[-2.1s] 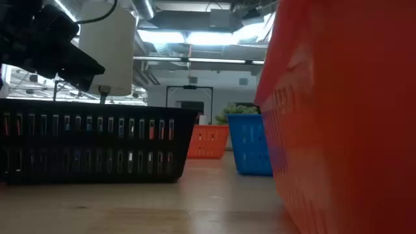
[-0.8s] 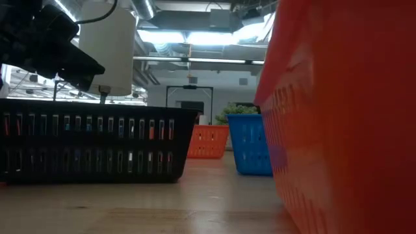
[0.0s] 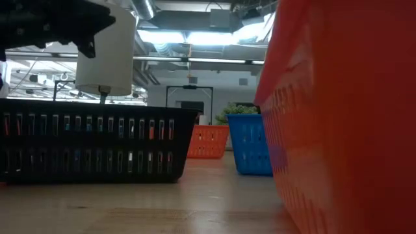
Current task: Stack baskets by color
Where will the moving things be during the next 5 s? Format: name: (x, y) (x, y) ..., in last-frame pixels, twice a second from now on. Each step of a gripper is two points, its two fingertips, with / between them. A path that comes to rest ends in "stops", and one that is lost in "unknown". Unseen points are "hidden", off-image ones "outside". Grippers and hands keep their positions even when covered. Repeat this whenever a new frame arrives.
robot's left gripper: (114, 16)/(110, 9) (111, 14)/(105, 5) (111, 14)/(106, 6) (114, 16)/(109, 10) (114, 17)/(110, 9) (128, 11)/(125, 4) (133, 25)/(128, 19) (137, 30)/(133, 25) stops
robot's right gripper: outside outside outside outside outside outside outside outside outside outside (397, 36)/(397, 36)

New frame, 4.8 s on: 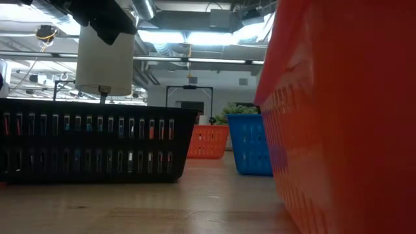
blue slotted basket: hidden hidden hidden (161, 48) (154, 53) (147, 58) (145, 77) (159, 132) (162, 141) stops
robot's left gripper: (137, 31)/(134, 25) (140, 34)/(137, 30) (125, 30)/(125, 27) (113, 36)/(113, 32) stops
robot's right gripper: outside (284, 5)/(284, 5) (184, 24)/(184, 24) (151, 38)/(151, 38) (140, 58)/(140, 58) (131, 39)/(131, 39) (146, 75)/(146, 75) (135, 57)/(137, 65) (230, 35)/(228, 43) (305, 64)/(297, 70) (306, 10)/(294, 29)

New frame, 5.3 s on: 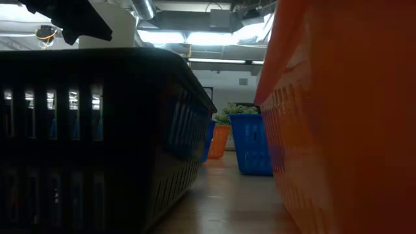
orange slotted basket: (354, 117) (354, 117) (349, 114) (337, 106) hidden (263, 15) (207, 45) (196, 66) (194, 92) (196, 105) (200, 110)
robot's left gripper: (113, 36)/(113, 33) (113, 37)/(113, 33) (113, 37)/(113, 33) (113, 37)/(113, 33) (112, 37)/(113, 33) (111, 40)/(111, 36) (110, 41)/(110, 38) (108, 44)/(108, 41) stops
robot's right gripper: (374, 11)/(348, 39) (387, 52)/(359, 71) (391, 123)/(363, 125) (352, 94)/(351, 94) outside (222, 4)/(222, 4) (183, 46)/(183, 46) (180, 52)/(180, 52) (170, 90)/(170, 90) (179, 102)/(179, 102) (180, 102)/(180, 103)

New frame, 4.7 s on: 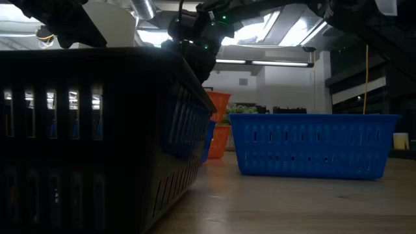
orange slotted basket: (198, 106) (202, 113) (199, 120) (200, 123) (204, 134) stops
robot's left gripper: (107, 46)/(107, 43) (107, 46)/(107, 43) (107, 46)/(107, 43) (107, 46)/(107, 43) (105, 49)/(105, 46) (104, 50)/(104, 48) (104, 50)/(103, 47) (101, 50)/(99, 45) (10, 60)/outside outside outside
robot's right gripper: (178, 102)/(178, 102) (181, 102)/(180, 104) (181, 102)/(180, 104) (179, 88)/(179, 90) (186, 106)/(186, 107) (200, 94)/(199, 96) (255, 61)/(251, 67) (303, 89)/(297, 92) (342, 58)/(339, 59) (358, 71)/(356, 70) (357, 71)/(354, 71)

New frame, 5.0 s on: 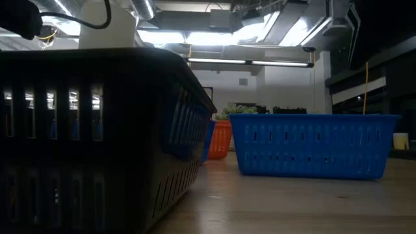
orange slotted basket: hidden hidden hidden hidden (19, 87) (109, 27) (197, 69) (208, 95) (209, 106) (209, 121) (209, 130)
robot's left gripper: outside outside outside outside outside (140, 51)/(140, 51) (177, 90)/(177, 90) (170, 106)/(170, 106) (171, 111)/(171, 111) (175, 113)/(175, 113) (174, 108)/(174, 107)

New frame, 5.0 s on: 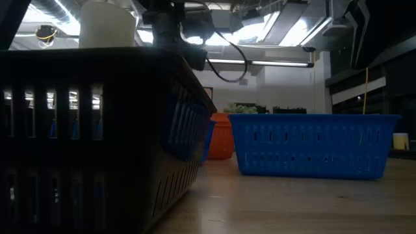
blue slotted basket: (162, 141) (162, 141) (162, 141) (162, 141) (162, 141) (162, 141) (139, 127) (110, 109) (84, 115) (78, 118) (78, 120)
robot's left gripper: (174, 108)/(174, 107) (120, 68)/(119, 64) (129, 46)/(123, 39) (119, 98)/(109, 94) (127, 106)/(110, 100) (120, 152)/(107, 153) (115, 81)/(115, 81) (79, 81)/(79, 81) (74, 106)/(74, 106) (70, 107)/(70, 107) (75, 109)/(75, 108)
robot's right gripper: (363, 70)/(358, 70) (357, 68)/(353, 69) (351, 64)/(347, 66) stops

